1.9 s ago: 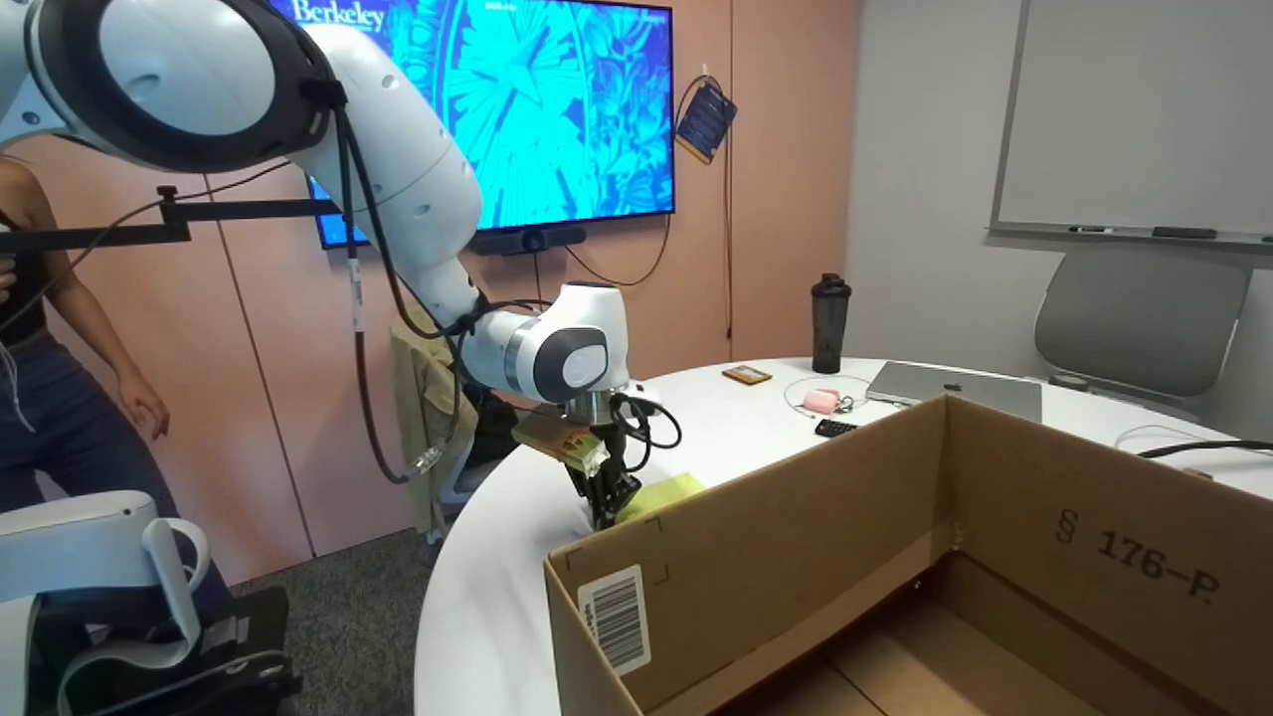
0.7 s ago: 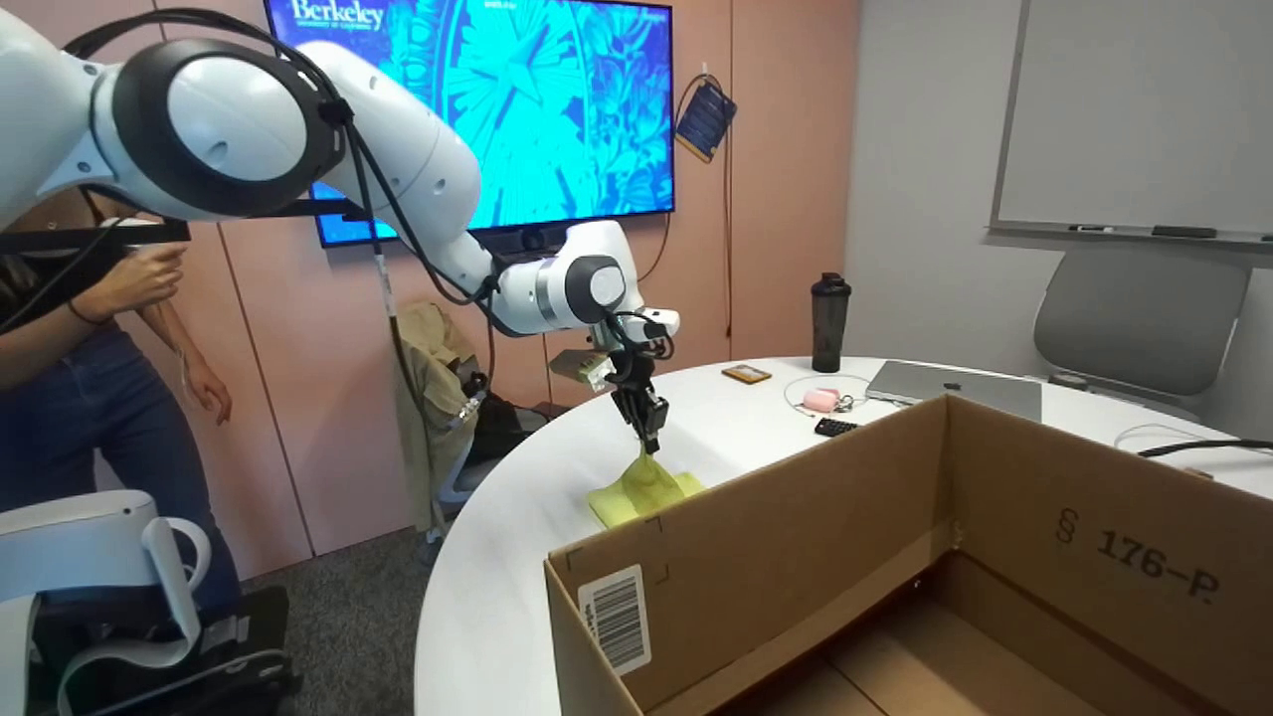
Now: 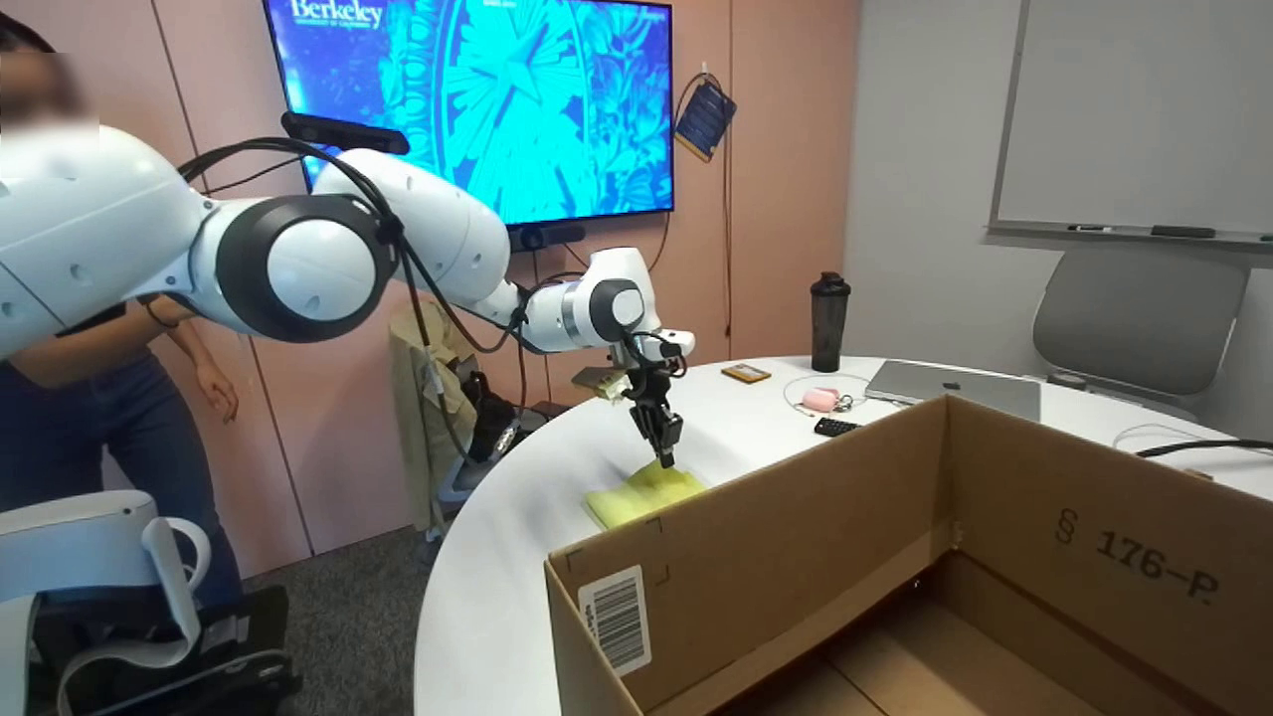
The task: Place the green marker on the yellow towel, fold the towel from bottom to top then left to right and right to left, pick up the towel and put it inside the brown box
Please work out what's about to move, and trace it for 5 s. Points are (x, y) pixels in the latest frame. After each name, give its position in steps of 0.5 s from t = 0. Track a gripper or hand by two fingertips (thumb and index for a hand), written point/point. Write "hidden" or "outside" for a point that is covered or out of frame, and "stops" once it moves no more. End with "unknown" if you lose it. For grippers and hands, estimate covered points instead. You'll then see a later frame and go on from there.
human hand on the right: (213, 404)/(225, 422) (202, 406)/(215, 425) (152, 412)/(168, 431) (112, 416)/(130, 436) stops
human hand on the left: (191, 292)/(203, 306) outside outside outside outside outside outside outside outside outside (46, 269)/(54, 292)
gripper: (671, 467)/(667, 465) (677, 448)/(667, 442) (662, 424)/(641, 412) (641, 433)/(613, 425) (642, 445)/(611, 436) (622, 424)/(591, 415) (586, 428)/(555, 417) (571, 466)/(532, 453) (585, 457)/(541, 448) (580, 476)/(530, 470) (595, 489)/(544, 489)

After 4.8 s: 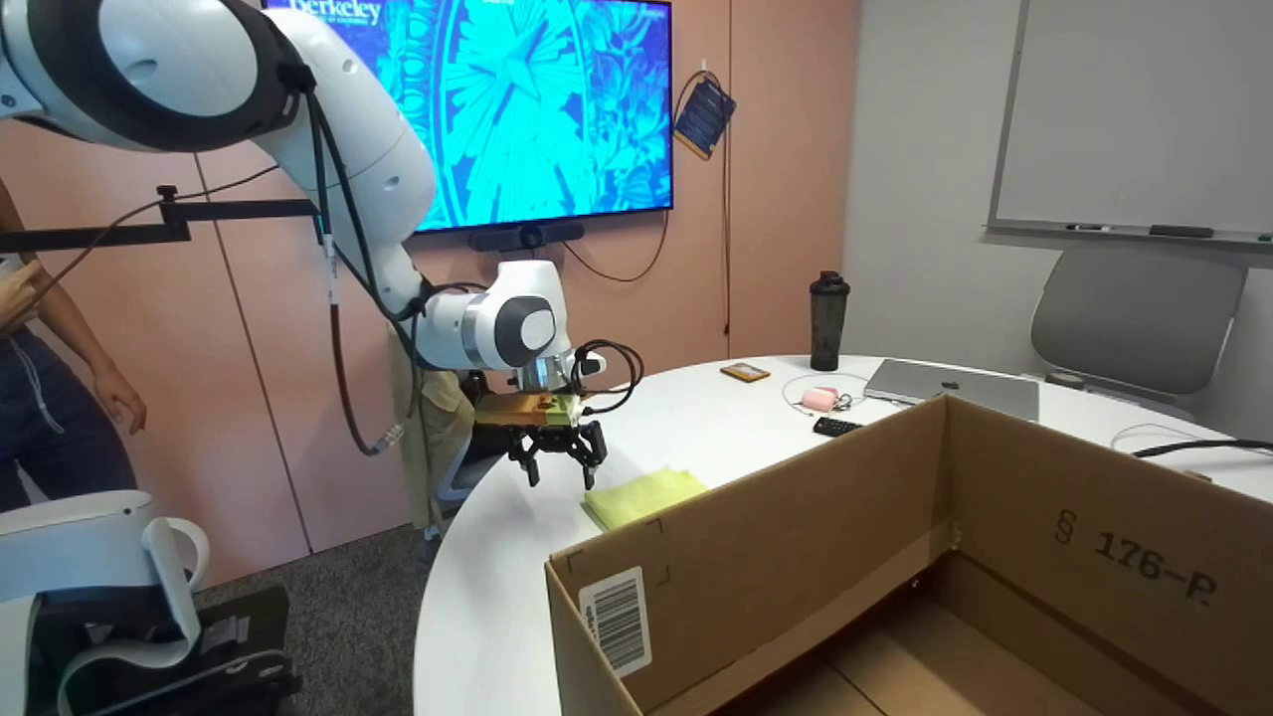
yellow towel: (648, 503) (648, 503) (648, 503) (648, 503) (648, 502) (648, 501) (647, 498) (641, 494) (628, 505) (626, 526) hidden
human hand on the left: (36, 263)/(44, 284) (61, 279)/(69, 302) (64, 289)/(76, 310) (55, 290)/(67, 312) (33, 277)/(42, 298) (10, 261)/(16, 280) outside outside outside outside outside
gripper: (589, 487)/(538, 484) (604, 488)/(552, 489) (615, 495)/(563, 497) (614, 507)/(577, 507) (606, 504)/(598, 504) (601, 497)/(599, 496) (612, 476)/(610, 475) (612, 469)/(610, 468) (600, 490)/(600, 488) (604, 540)/(605, 538) (604, 597)/(609, 591)

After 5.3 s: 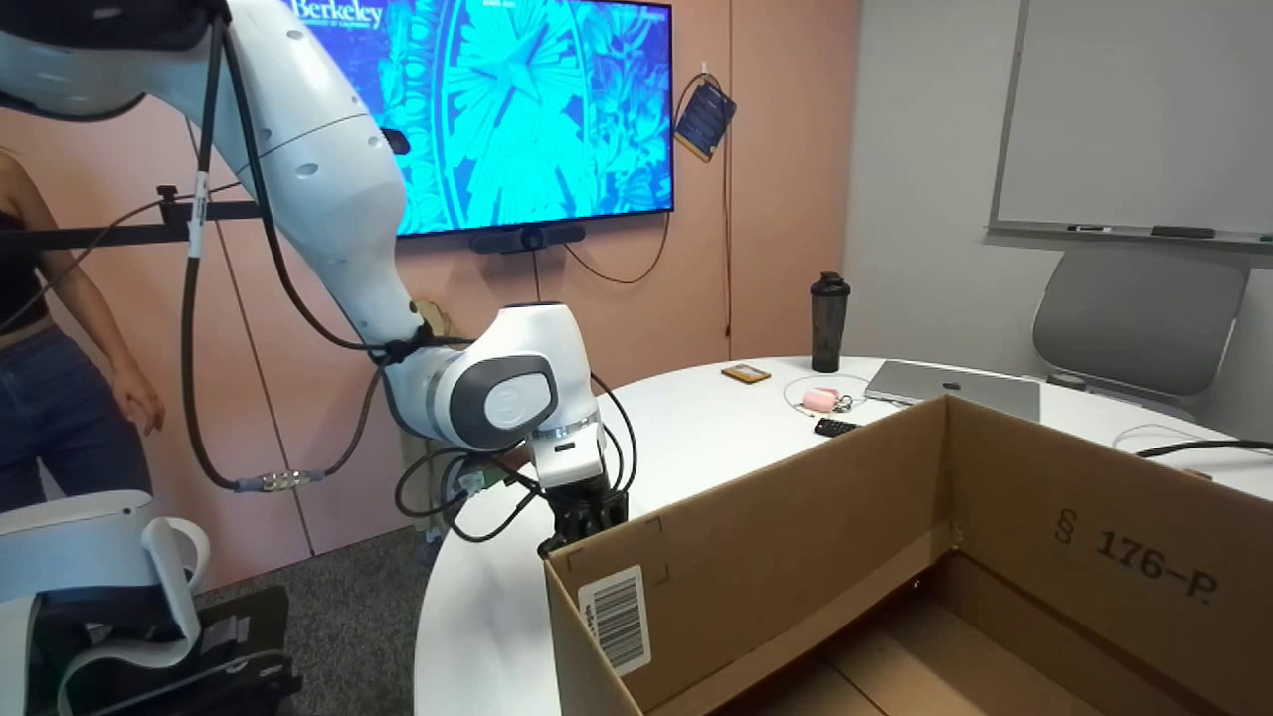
human hand on the right: (127, 418)/(147, 436) (129, 419)/(149, 437) (155, 406)/(175, 428) (100, 428)/(116, 446) (86, 439)/(102, 455) (92, 438)/(110, 454) stops
gripper: (592, 600)/(611, 580) (600, 544)/(634, 507) (620, 518)/(657, 484) (632, 568)/(679, 530) (664, 637)/(712, 594) (682, 651)/(726, 607) (686, 655)/(729, 611) (696, 659)/(723, 633) (712, 649)/(715, 646) (719, 610)/(721, 607) (700, 540)/(701, 538)

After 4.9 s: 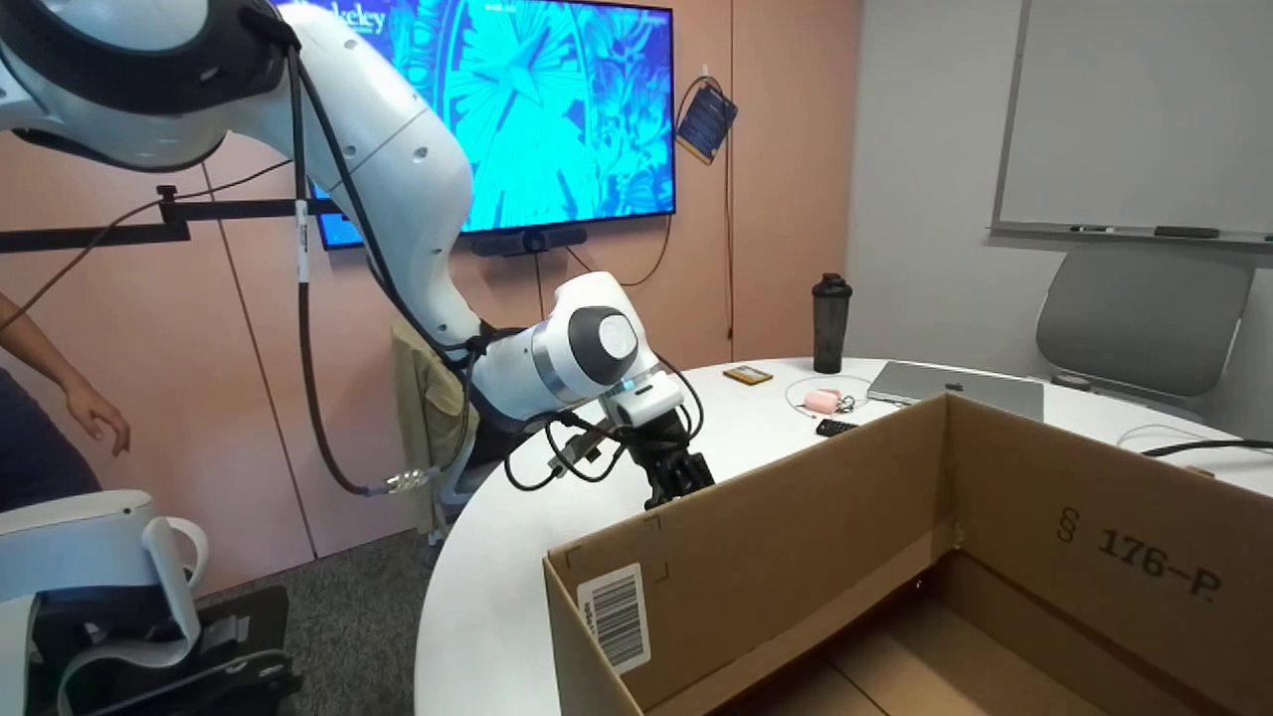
yellow towel: hidden (611, 552) (582, 546) (564, 542) (546, 538) (503, 542) (503, 543) (531, 511) (567, 505) (558, 518) (549, 527)
gripper: (704, 545)/(706, 543) (665, 533)/(666, 531) (637, 533)/(637, 531) (611, 504)/(610, 503) (589, 513)/(586, 512) (531, 521)/(529, 520) (555, 509)/(553, 507) (566, 468)/(565, 466) (580, 445)/(579, 444) (555, 486)/(554, 484) (554, 535)/(553, 533)

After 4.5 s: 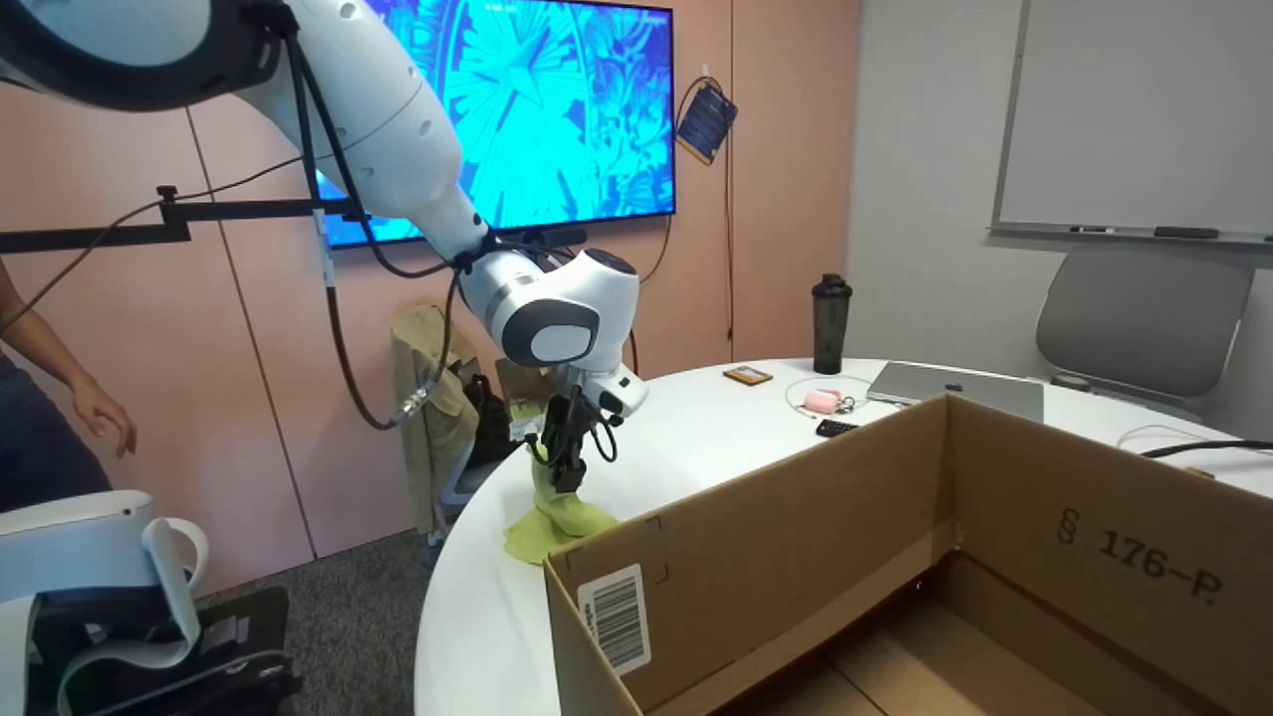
yellow towel: (557, 519) (548, 528) (540, 536) (533, 543) stops
human hand on the right: (99, 434)/(119, 457) (99, 433)/(119, 457) (99, 432)/(119, 457) (101, 431)/(121, 457) (129, 423)/(150, 444) (176, 404)/(194, 422) (172, 403)/(189, 421) (168, 402)/(184, 420) (163, 402)/(180, 420) (157, 402)/(175, 420) (151, 402)/(170, 420)
gripper: (554, 489)/(554, 487) (553, 538)/(552, 536) (534, 558)/(532, 553) (563, 527)/(553, 503) (573, 484)/(568, 452) (519, 461)/(543, 436) (479, 464)/(524, 447) (487, 494)/(538, 478) (511, 532)/(560, 510) (530, 561)/(574, 530) (527, 569)/(569, 538)

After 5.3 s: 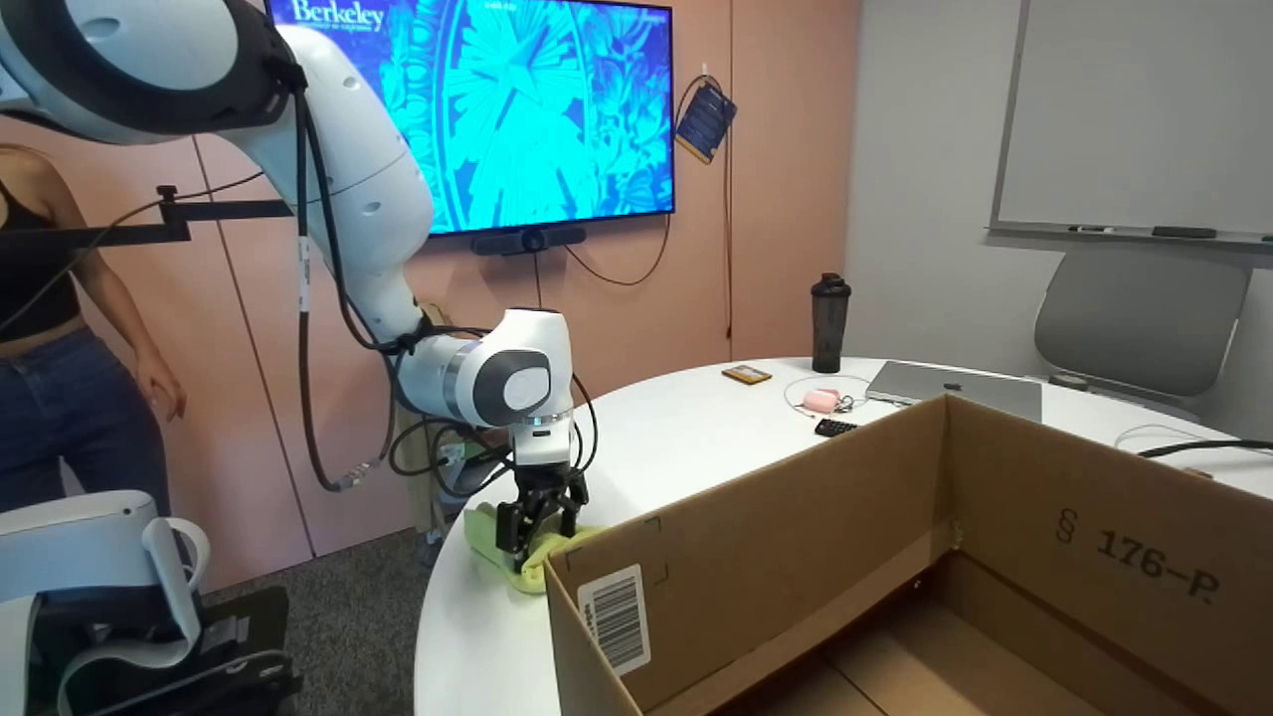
yellow towel: (529, 549) (523, 550) (519, 549) (535, 517) (575, 454) (633, 396) (703, 386) (788, 432) (860, 507) (854, 623) (831, 693)
human hand on the right: (147, 402)/(167, 420) (146, 404)/(165, 423) (144, 407)/(162, 427) (132, 415)/(151, 435) (115, 422)/(135, 442) (112, 425)/(132, 445) (129, 424)/(149, 443) stops
gripper: (525, 571)/(566, 541) (518, 582)/(548, 563) (527, 579)/(533, 575) (537, 546)/(539, 545) (571, 488)/(573, 487) (628, 423)/(630, 422) (690, 422)/(693, 421) (766, 483)/(770, 482) (834, 557)/(838, 556) (839, 640)/(859, 640) (783, 649)/(892, 654)

